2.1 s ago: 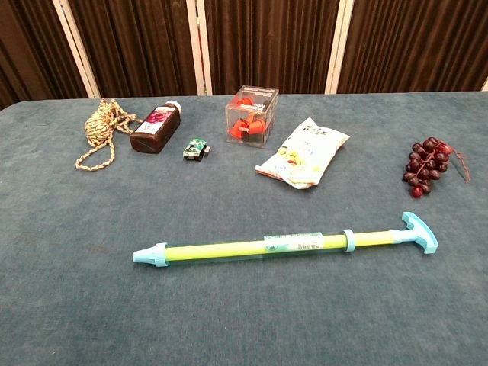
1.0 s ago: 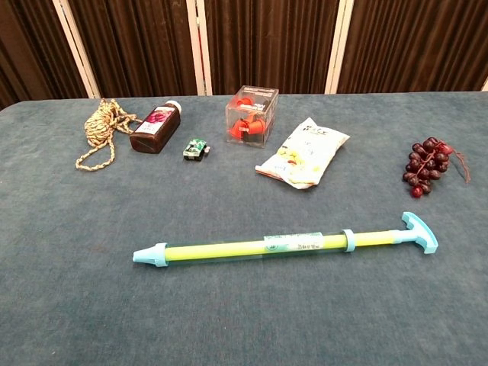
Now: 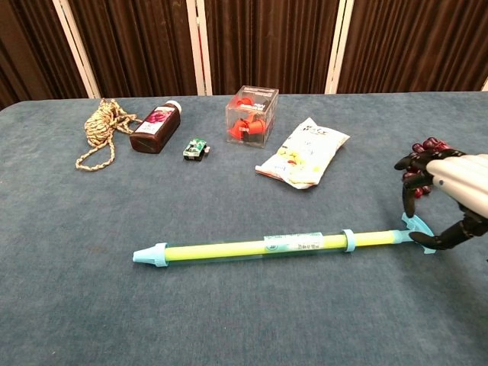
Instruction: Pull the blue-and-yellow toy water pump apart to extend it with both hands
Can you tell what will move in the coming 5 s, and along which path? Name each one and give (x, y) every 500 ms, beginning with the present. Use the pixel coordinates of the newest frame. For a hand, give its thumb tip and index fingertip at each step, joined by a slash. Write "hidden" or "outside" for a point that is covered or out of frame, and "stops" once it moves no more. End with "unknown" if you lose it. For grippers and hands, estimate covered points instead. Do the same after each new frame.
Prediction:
blue-and-yellow toy water pump: (285, 245) (285, 245) (285, 245) (285, 245) (293, 219) (290, 210) (292, 207) (295, 207) (292, 210) stops
left robot hand: outside outside outside outside outside outside (85, 183)/(92, 151) (112, 195)/(115, 168) (143, 213)/(143, 190) (159, 226)/(158, 204) (164, 229)/(161, 209)
right robot hand: (410, 235)/(410, 216) (399, 234)/(398, 221) (396, 246)/(393, 232) (399, 247)/(396, 233) (396, 238)/(398, 223) (394, 219)/(396, 204) (397, 213)/(399, 198) (400, 214)/(402, 198) (397, 218)/(399, 203) stops

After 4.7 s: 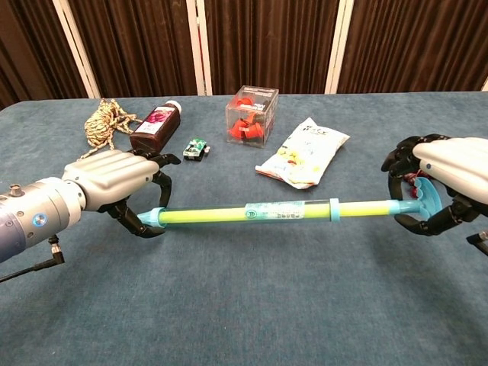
blue-and-yellow toy water pump: (290, 210) (290, 209) (290, 196) (284, 194) (277, 196) (265, 185) (255, 176) (255, 177) (267, 190) (288, 238) (288, 239)
left robot hand: (163, 230)/(162, 208) (164, 228)/(160, 210) (159, 215)/(154, 195) (145, 212)/(140, 191) (120, 218)/(116, 197) (79, 205)/(77, 184) (44, 196)/(42, 175) (35, 201)/(33, 181) (29, 210)/(36, 175) (15, 235)/(29, 143) outside
right robot hand: (396, 217)/(397, 201) (396, 214)/(399, 198) (404, 198)/(406, 182) (417, 197)/(420, 181) (434, 195)/(435, 179) (451, 184)/(454, 168) (468, 175)/(471, 159) (481, 173)/(483, 157) (486, 180)/(486, 158) (486, 213)/(486, 172) outside

